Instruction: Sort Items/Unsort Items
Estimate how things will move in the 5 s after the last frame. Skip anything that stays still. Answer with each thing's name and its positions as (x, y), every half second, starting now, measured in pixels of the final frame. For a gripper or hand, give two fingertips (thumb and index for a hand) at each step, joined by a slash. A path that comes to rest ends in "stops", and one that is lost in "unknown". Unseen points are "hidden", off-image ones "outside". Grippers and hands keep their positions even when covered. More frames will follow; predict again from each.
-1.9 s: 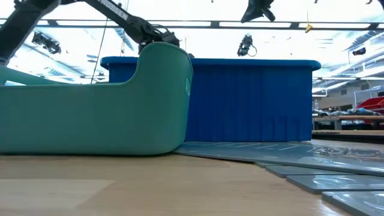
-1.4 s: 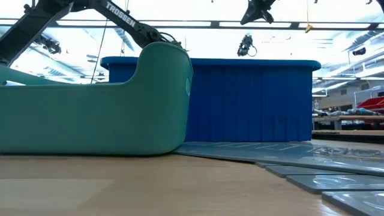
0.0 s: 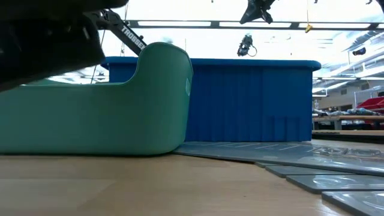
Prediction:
hand on the left: outside outside outside outside outside outside (2, 49)/(12, 43) (5, 86)/(21, 86) outside outside outside
robot's left gripper: (179, 131)/(186, 132) (189, 88)/(192, 85) (164, 6)/outside outside (155, 43)/(160, 26) (175, 77)/(179, 73) (178, 110)/(185, 109) (176, 127)/(185, 128) (177, 128)/(182, 128) (176, 66)/(180, 61) (138, 32)/(141, 23)
robot's right gripper: (240, 24)/(240, 24) (239, 23)/(240, 23) (238, 21)/(238, 21) (238, 21)/(238, 21) (238, 22)/(238, 22) (238, 22)/(238, 22) (239, 23)/(239, 23) (240, 23)/(240, 23) (240, 23)/(240, 23) (236, 18)/(236, 18) (236, 18)/(236, 18)

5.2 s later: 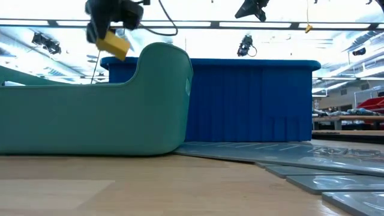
yellow block: (113, 45) (104, 68) hidden hidden hidden hidden hidden hidden hidden hidden hidden
hand on the left: outside outside outside outside outside outside (6, 52)/(22, 58) (10, 79)/(28, 86) outside outside outside
robot's left gripper: (103, 46)/(104, 37) (90, 80)/(87, 73) (97, 56)/(88, 37) (168, 30)/(170, 28) (186, 75)/(187, 75) (172, 110)/(178, 111) (171, 120)/(178, 123) (173, 128)/(179, 130) (177, 104)/(180, 104) (170, 40)/(173, 35) (119, 28)/(122, 18)
robot's right gripper: (236, 18)/(236, 18) (235, 17)/(235, 17) (235, 17)/(235, 17) (235, 17)/(235, 17) (233, 16)/(233, 16) (231, 13)/(231, 13) (229, 10)/(229, 10) (229, 10)/(229, 10) (228, 10)/(228, 10) stops

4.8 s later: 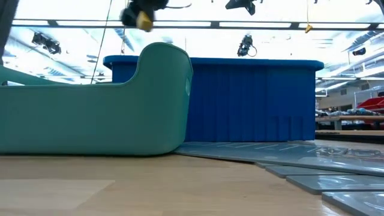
yellow block: (143, 21) (85, 32) hidden hidden hidden hidden hidden hidden hidden hidden hidden
robot's left gripper: (150, 29)/(154, 22) (88, 42)/(89, 31) (88, 40)/(89, 11) (154, 43)/(157, 38) (174, 82)/(179, 79) (161, 112)/(171, 112) (158, 118)/(168, 118) (157, 125)/(167, 125) (175, 120)/(184, 119) (183, 106)/(191, 104) (187, 119)/(192, 119)

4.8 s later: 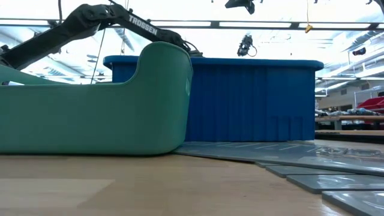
robot's left gripper: (188, 114)/(193, 114) (186, 123)/(191, 123) (188, 126)/(194, 127) (189, 118)/(195, 117) (190, 123)/(196, 124) (172, 120)/(177, 122) (180, 120)/(194, 119) (180, 133)/(193, 132) (189, 111)/(194, 109) (172, 51)/(177, 46) (136, 10)/outside
robot's right gripper: (226, 7)/(226, 7) (226, 7)/(226, 7) (226, 7)/(226, 7) (226, 8)/(226, 8) (226, 8)/(226, 8) (227, 8)/(227, 8) (227, 8)/(227, 8) (226, 8)/(226, 8) (227, 8)/(227, 8) (230, 11)/(230, 11) (229, 20)/(229, 20)

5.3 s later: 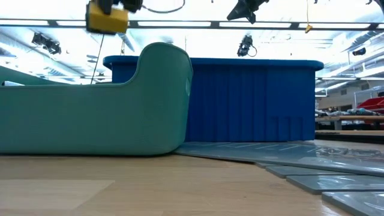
hand on the right: outside outside outside outside (330, 49)/(341, 65) (321, 116)/(334, 130) (328, 110)/(334, 114) (304, 74)/(311, 87) (304, 73)/(310, 89) (303, 72)/(308, 91) (317, 97)/(319, 109)
robot's left gripper: (108, 27)/(109, 14) (88, 47)/(85, 17) (121, 4)/outside outside outside outside outside stops
robot's right gripper: (228, 19)/(228, 19) (225, 20)/(225, 20) (221, 59)/(221, 59) (213, 82)/(215, 83) (211, 112)/(216, 114) (210, 126)/(215, 128) (210, 125)/(210, 125) (210, 112)/(212, 113) (213, 127)/(213, 127) (208, 109)/(209, 110) (212, 117)/(214, 119)

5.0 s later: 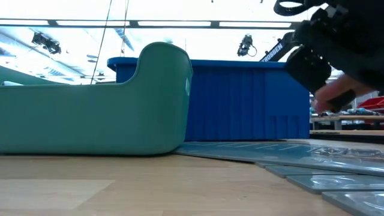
hand on the right: (317, 97)/(319, 109) (344, 112)/(355, 132) (343, 47)/(362, 76) (338, 61)/(363, 87) (350, 95)/(369, 112) (365, 118)/(379, 124) outside outside outside outside outside
robot's left gripper: outside outside outside outside outside outside outside (144, 2)/(144, 2) (142, 5)/(142, 5) (143, 4)/(143, 4) (160, 38)/(160, 38)
robot's right gripper: (212, 117)/(214, 119) (215, 123)/(218, 125) (214, 109)/(218, 113) (209, 117)/(216, 119) (213, 127)/(221, 128) (211, 127)/(219, 129) (201, 84)/(204, 89) (180, 92)/(192, 98) (166, 108)/(181, 115) (162, 97)/(177, 105) (220, 53)/(222, 54)

